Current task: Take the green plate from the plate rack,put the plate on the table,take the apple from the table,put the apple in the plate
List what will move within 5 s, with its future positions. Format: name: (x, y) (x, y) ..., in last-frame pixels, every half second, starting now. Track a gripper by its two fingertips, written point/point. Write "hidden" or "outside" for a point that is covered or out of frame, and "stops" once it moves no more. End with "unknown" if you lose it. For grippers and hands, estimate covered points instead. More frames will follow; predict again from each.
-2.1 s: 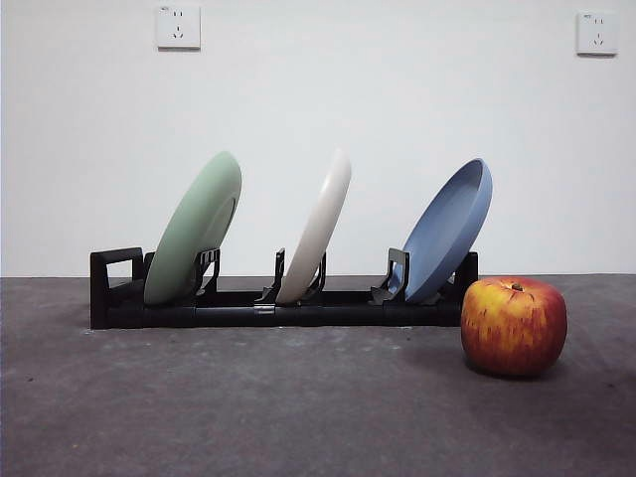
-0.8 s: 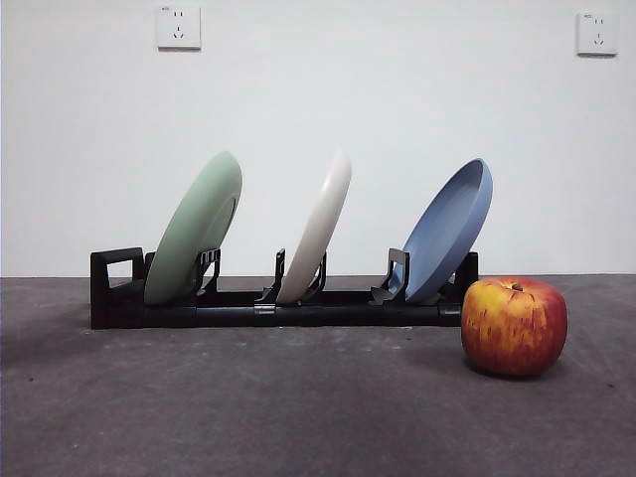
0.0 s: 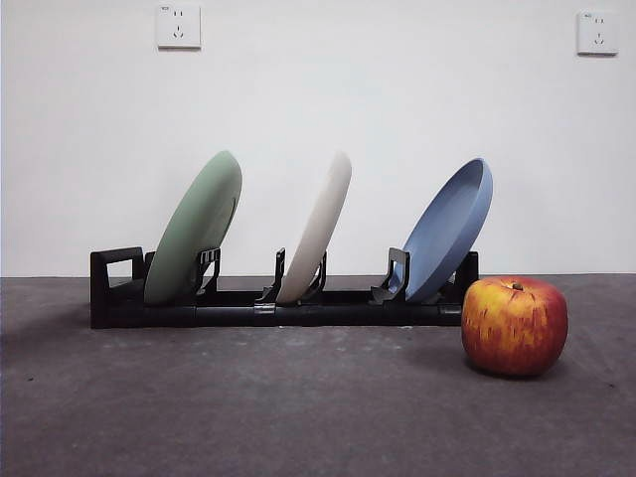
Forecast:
green plate: (194, 228) (194, 228) (194, 228) (194, 228) (194, 228) (208, 199) (220, 119) hidden (72, 250) (143, 341) (159, 364)
left gripper: outside (116, 12)/(182, 2) (173, 100)/(240, 79) (181, 158)/(246, 141) (201, 164)/(240, 159) (235, 139)/(249, 144) (253, 62)/(266, 68) outside (135, 189)/(150, 197) (210, 332)/(234, 350) (214, 367)/(267, 401)

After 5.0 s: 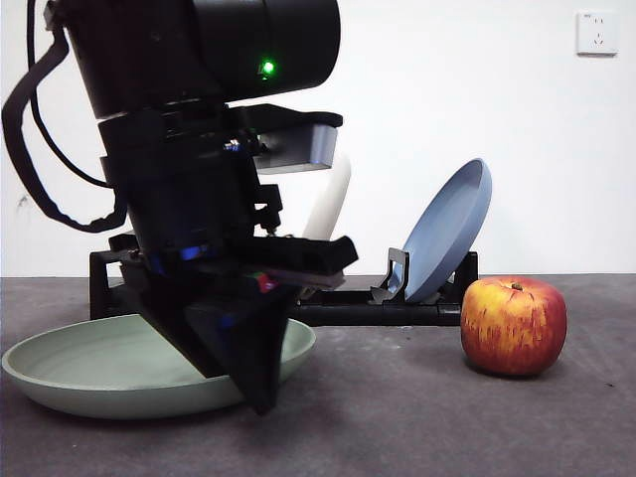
red and yellow apple: (514, 326) (514, 326) (514, 326) (514, 326) (514, 326) (501, 301) (268, 169) (166, 225) (173, 311) (173, 322) (172, 322)
left gripper: (211, 378)/(263, 413) (291, 122)/(357, 106) outside outside outside outside outside outside outside outside outside
right gripper: outside outside outside (556, 157)/(634, 169) (476, 277)/(586, 288) (458, 293)/(555, 295) (222, 152)/(319, 182) (117, 216)/(220, 233) (125, 313)/(227, 309) (128, 336)/(243, 329) (130, 286)/(256, 288)

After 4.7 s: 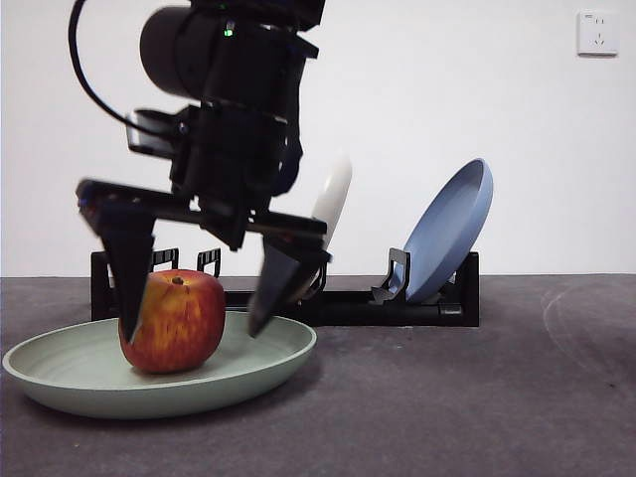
right gripper: (128, 343)/(252, 335) (131, 250)/(258, 259) outside outside outside outside outside outside outside outside outside

